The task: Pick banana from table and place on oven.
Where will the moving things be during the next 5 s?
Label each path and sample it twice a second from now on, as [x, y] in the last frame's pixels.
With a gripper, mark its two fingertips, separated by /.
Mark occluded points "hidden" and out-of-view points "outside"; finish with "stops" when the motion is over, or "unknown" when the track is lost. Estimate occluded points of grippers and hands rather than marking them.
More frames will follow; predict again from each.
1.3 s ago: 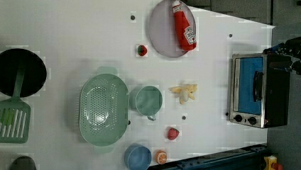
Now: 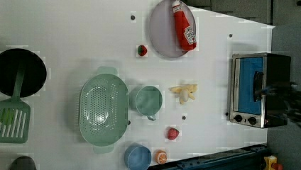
peeled toy banana: [184, 93] [184, 93] [184, 92] [184, 92] [184, 92] [204, 86] [242, 82] [290, 84] [295, 90] [290, 93] [284, 93]
black robot gripper: [257, 92]/[275, 115] [218, 85]/[231, 103] [190, 92]/[202, 105] [184, 92]/[194, 102] [178, 92]/[187, 98] [198, 87]/[208, 94] [236, 82]/[248, 92] [287, 83]/[297, 95] [291, 88]/[300, 99] [285, 92]/[296, 100] [281, 90]/[292, 98]

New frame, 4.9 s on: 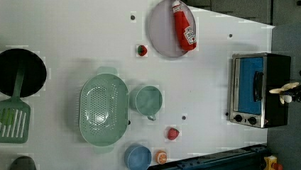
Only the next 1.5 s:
peeled toy banana: [285, 93] [279, 93] stops
black robot gripper: [280, 93]/[291, 100] [285, 84]/[296, 95] [295, 89]/[300, 101] outside

